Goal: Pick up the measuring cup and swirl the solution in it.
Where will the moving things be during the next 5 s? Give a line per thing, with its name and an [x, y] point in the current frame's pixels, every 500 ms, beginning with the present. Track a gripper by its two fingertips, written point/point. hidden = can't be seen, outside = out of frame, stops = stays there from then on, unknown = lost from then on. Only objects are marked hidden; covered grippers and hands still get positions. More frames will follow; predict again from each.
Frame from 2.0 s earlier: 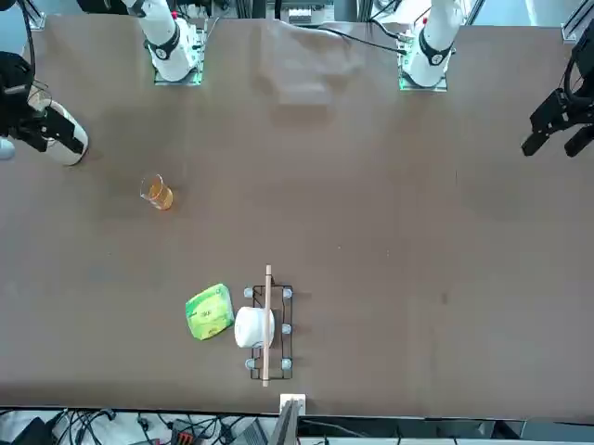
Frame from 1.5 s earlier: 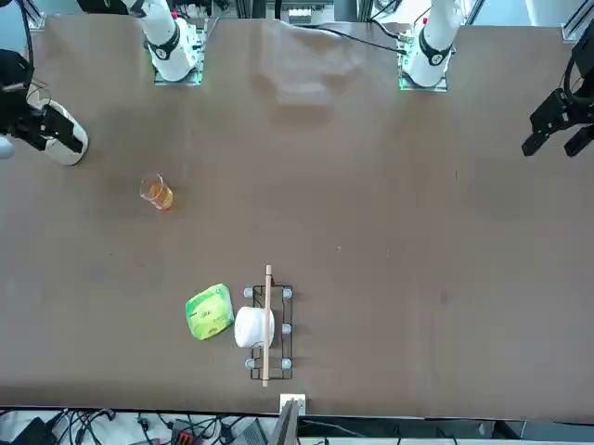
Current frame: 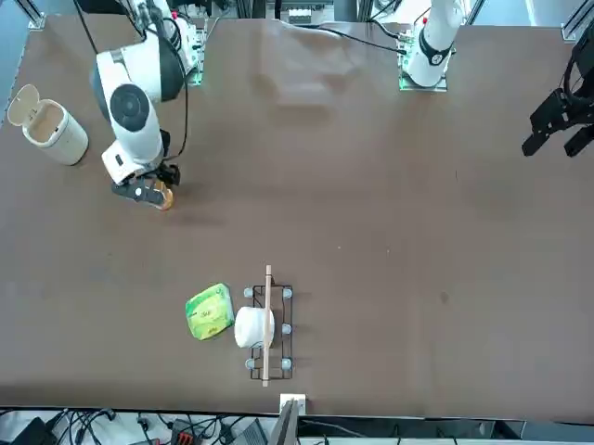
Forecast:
left gripper: [175, 183]/[148, 185] [178, 193]/[153, 188] [178, 198]/[155, 189] [176, 199]/[155, 189] [175, 200]/[154, 189] [175, 201]/[154, 189] [173, 202]/[153, 189] [173, 202]/[152, 189] [173, 192]/[152, 194] [169, 183]/[154, 197] [165, 176]/[155, 197]

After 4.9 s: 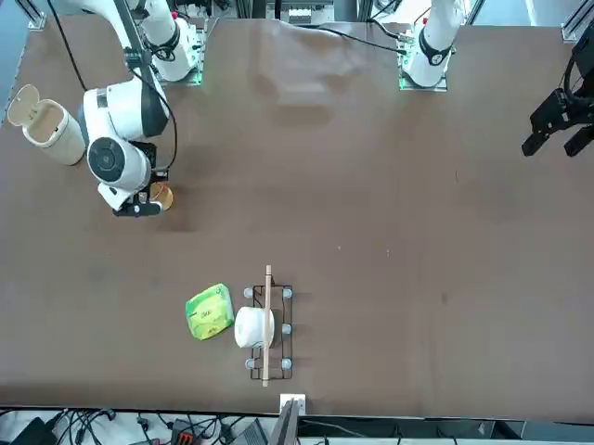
left gripper: [166, 176]/[156, 197] [161, 178]/[153, 193] [160, 183]/[154, 192] [162, 181]/[157, 191] [162, 175]/[158, 184] [158, 176]/[153, 186] [157, 176]/[151, 186] [158, 175]/[153, 184] [160, 173]/[155, 182] [162, 175]/[158, 184] [164, 179]/[160, 188]

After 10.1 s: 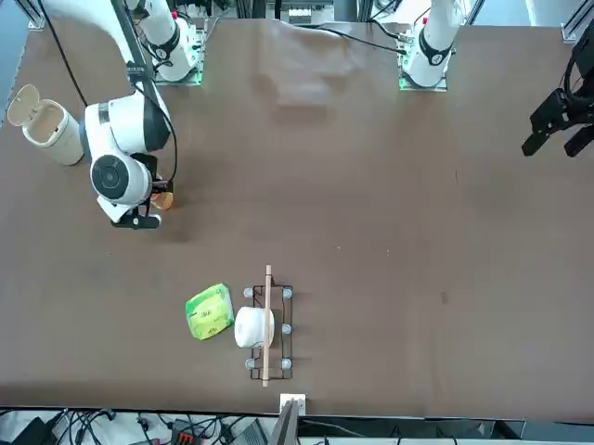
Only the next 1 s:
left gripper: [173, 184]/[169, 192] [158, 179]/[155, 190] [143, 175]/[141, 188]

